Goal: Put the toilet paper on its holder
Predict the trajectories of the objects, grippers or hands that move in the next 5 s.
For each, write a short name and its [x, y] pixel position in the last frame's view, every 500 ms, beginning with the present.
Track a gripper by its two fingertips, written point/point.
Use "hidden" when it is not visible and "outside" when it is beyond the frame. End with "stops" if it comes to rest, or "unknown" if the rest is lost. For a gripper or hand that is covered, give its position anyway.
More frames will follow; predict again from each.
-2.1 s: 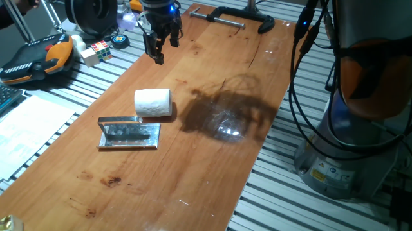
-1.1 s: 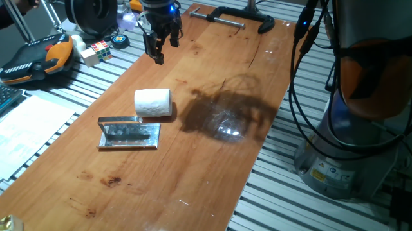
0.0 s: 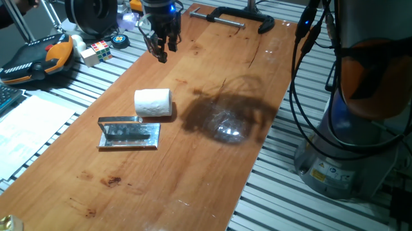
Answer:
gripper: [163, 64]/[174, 53] [167, 61]/[170, 58] [167, 60]/[167, 60] [164, 64]/[164, 63] [157, 69]/[157, 69] [154, 73]/[155, 71] [150, 81]/[156, 70] [149, 86]/[157, 70] [148, 88]/[155, 71] [149, 91]/[155, 76] [151, 94]/[155, 78]

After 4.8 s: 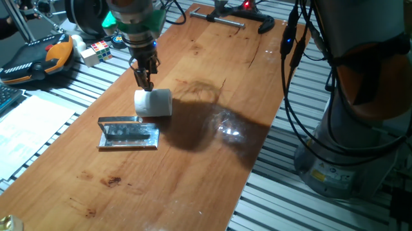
gripper: [149, 92]/[155, 76] [152, 100]/[156, 84] [151, 101]/[156, 85] [150, 101]/[157, 84] [149, 102]/[156, 82] [147, 105]/[154, 85] [148, 105]/[154, 86] [148, 110]/[154, 90] [150, 111]/[156, 92] [150, 112]/[155, 96] [151, 107]/[154, 95]

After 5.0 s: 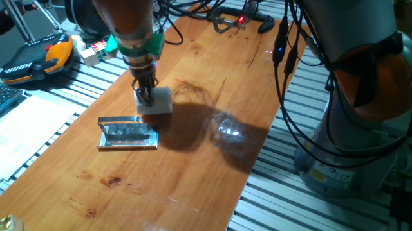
white toilet paper roll: [153, 101] [154, 96] [156, 94] [158, 94] [160, 97] [162, 104] [163, 108] [163, 111] stops
gripper: [151, 106]/[154, 95] [151, 101]/[155, 89] [152, 99]/[156, 88] [154, 99]/[158, 88] [157, 103]/[161, 91] [159, 110]/[163, 98] [160, 115]/[164, 103] [160, 117]/[164, 104] stops

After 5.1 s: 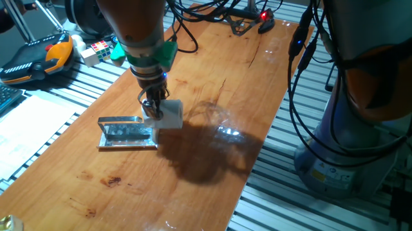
white toilet paper roll: [162, 114] [163, 118] [161, 120] [160, 121] [159, 122] [157, 122] [155, 122] [152, 122] [150, 121] stops
gripper: [159, 119]/[163, 107] [160, 123]/[164, 111] [158, 125]/[163, 112] [156, 126]/[161, 113] [155, 127]/[160, 114] [153, 128]/[158, 115] [152, 127]/[157, 114] [149, 128]/[155, 115] [146, 127]/[151, 114] stops

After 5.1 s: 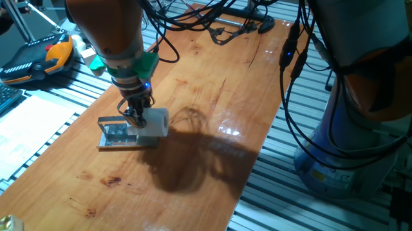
white toilet paper roll: [147, 122] [147, 122] [147, 121] [147, 121] [144, 123] [140, 125] [134, 126] [130, 127] [128, 127] stops
gripper: [143, 127]/[149, 115] [143, 127]/[149, 114] [143, 127]/[149, 114] [143, 127]/[148, 114] [142, 128]/[147, 115] [136, 130]/[142, 117] [129, 131]/[136, 118] [124, 132]/[131, 119] [123, 133]/[130, 119] [120, 133]/[127, 120] [119, 133]/[127, 120]

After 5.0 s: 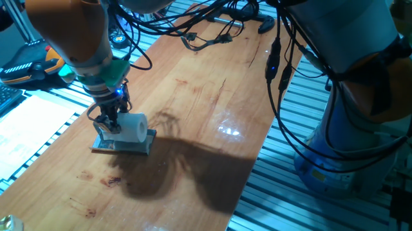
white toilet paper roll: [125, 128] [124, 126] [120, 127] [118, 128] [117, 128] stops
gripper: [119, 132]/[126, 120] [118, 131]/[126, 118] [115, 132]/[123, 119] [113, 133]/[121, 120] [111, 133]/[119, 120] [110, 133]/[118, 121] [109, 134]/[118, 121] [108, 134]/[119, 119] [105, 133]/[120, 113] [106, 129]/[121, 110] [109, 123]/[125, 105]

